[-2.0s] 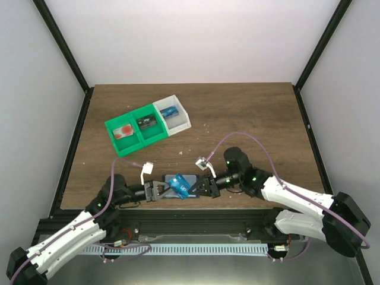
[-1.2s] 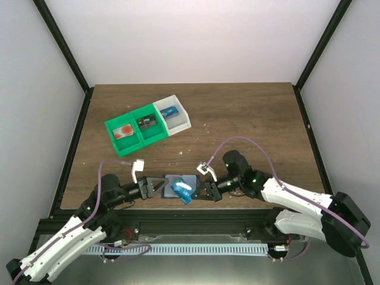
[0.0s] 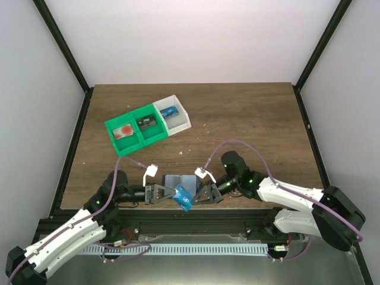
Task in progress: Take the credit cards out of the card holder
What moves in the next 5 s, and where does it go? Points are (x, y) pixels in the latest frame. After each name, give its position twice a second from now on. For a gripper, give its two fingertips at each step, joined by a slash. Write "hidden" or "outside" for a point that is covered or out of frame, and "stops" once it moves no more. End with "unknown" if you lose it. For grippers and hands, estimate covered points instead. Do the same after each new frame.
blue credit card: (183, 198) (172, 172) (162, 146) (165, 132) (168, 118) (170, 110) (170, 111) (170, 112) hidden hidden hidden
robot's left gripper: (176, 193)/(176, 193) (168, 177)/(168, 177) (153, 140)/(153, 140) (154, 119)/(154, 119) (163, 105)/(163, 105) (165, 107)/(165, 107) (161, 104)/(161, 104) (162, 104)/(162, 104) (163, 104)/(163, 104) (164, 102)/(164, 102) (168, 97)/(168, 97)
robot's right gripper: (192, 203)/(192, 203) (192, 193)/(195, 189) (195, 185)/(201, 179) (197, 183)/(204, 177) (197, 179)/(206, 173) (198, 182)/(207, 174) (200, 182)/(209, 174) (201, 181)/(211, 173) (202, 180)/(213, 174) stops

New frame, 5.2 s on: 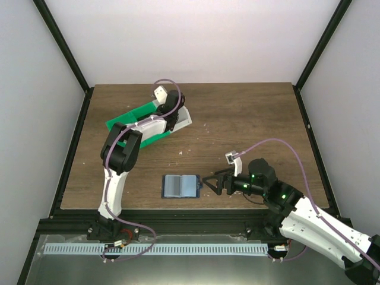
robot's left gripper: (169, 98)/(169, 98) (168, 102)/(168, 102) (166, 103)/(168, 101) (164, 100)/(170, 96) (162, 97)/(171, 92) (164, 124)/(172, 123) (163, 160)/(169, 159) (170, 175)/(175, 173) (168, 175)/(174, 173) (168, 177)/(174, 175) (168, 179)/(175, 176)
robot's right gripper: (203, 179)/(215, 173) (203, 179)/(215, 173) (204, 180)/(215, 173) (204, 180)/(216, 174) (203, 180)/(216, 175) (201, 182)/(215, 178) (197, 183)/(208, 181) (188, 183)/(195, 183) (181, 184)/(188, 183) (183, 188)/(191, 187) (184, 189)/(191, 188)

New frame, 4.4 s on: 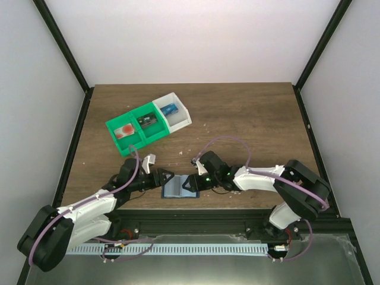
robot's left gripper: (168, 177)/(174, 174) (168, 179)/(175, 176) (167, 180)/(174, 177) (168, 181)/(175, 178) (167, 181)/(174, 178) (168, 181)/(175, 177) (170, 181)/(176, 177) (174, 180)/(179, 176) (181, 182)/(186, 178) (185, 180)/(190, 177) (193, 173)/(197, 170)
robot's right gripper: (183, 187)/(190, 186) (184, 189)/(191, 188) (184, 189)/(191, 188) (184, 189)/(191, 188) (184, 189)/(191, 188) (184, 189)/(191, 188) (184, 189)/(191, 188) (184, 189)/(191, 188) (185, 189)/(191, 188) (188, 190)/(194, 189) (192, 189)/(198, 188)

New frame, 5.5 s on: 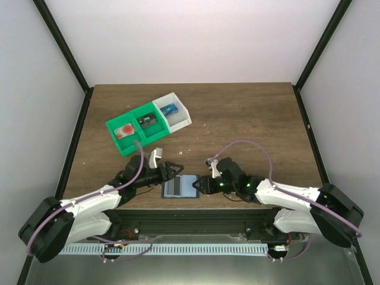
black credit card: (174, 186) (174, 186) (175, 186) (175, 186) (176, 186) (177, 186) (179, 185) (183, 185) (188, 184) stops
robot's left gripper: (177, 171)/(183, 167) (168, 179)/(175, 175) (167, 183)/(175, 179) (168, 183)/(176, 178) (170, 182)/(177, 177) (173, 179)/(179, 174) (179, 183)/(185, 178) (183, 181)/(189, 176) (185, 180)/(190, 175) (182, 180)/(187, 175) (180, 182)/(185, 178)

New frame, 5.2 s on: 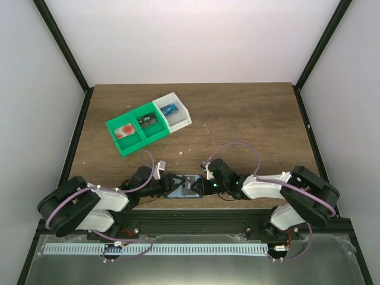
black credit card: (189, 185) (189, 185) (189, 185) (189, 185) (189, 185) (188, 185) (184, 183) (180, 180) (173, 174) (169, 171) (172, 170)
robot's left gripper: (180, 184)/(185, 180) (183, 183)/(185, 182) (184, 183)/(186, 182) (183, 181)/(185, 180) (184, 182)/(186, 181) (185, 181)/(185, 181) (180, 180)/(180, 180) (177, 177)/(177, 177) (169, 171)/(169, 171) (165, 168)/(165, 168) (166, 166)/(166, 166)
robot's right gripper: (191, 188)/(196, 188) (192, 188)/(196, 187) (192, 188)/(196, 187) (192, 188)/(196, 187) (192, 188)/(196, 187) (192, 187)/(196, 187) (192, 187)/(196, 187) (193, 187)/(196, 187) (193, 185)/(198, 185) (190, 188)/(194, 188) (186, 175)/(192, 174)

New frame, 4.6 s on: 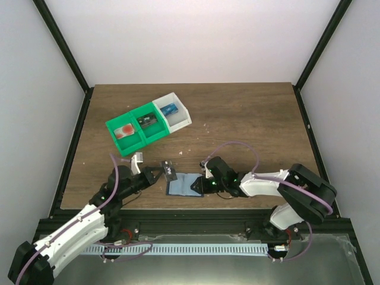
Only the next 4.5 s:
black credit card: (169, 171) (173, 169) (175, 172) (177, 180) (181, 200) (180, 201) (180, 201) (179, 194) (167, 169) (151, 138)
robot's left gripper: (164, 169)/(164, 169) (167, 167)/(167, 167) (166, 167)/(166, 167) (170, 171)/(170, 171) (173, 181)/(173, 182) (174, 191)/(174, 191) (174, 192)/(174, 192) (174, 189)/(174, 189) (163, 163)/(163, 163) (144, 128)/(144, 128)
robot's right gripper: (191, 187)/(195, 187) (185, 174)/(190, 173) (177, 174)/(179, 174) (181, 185)/(182, 185) (189, 203)/(189, 203) (188, 204)/(188, 204) (188, 204)/(188, 204) (187, 203)/(187, 200) (186, 193)/(191, 186) (187, 190)/(193, 183)

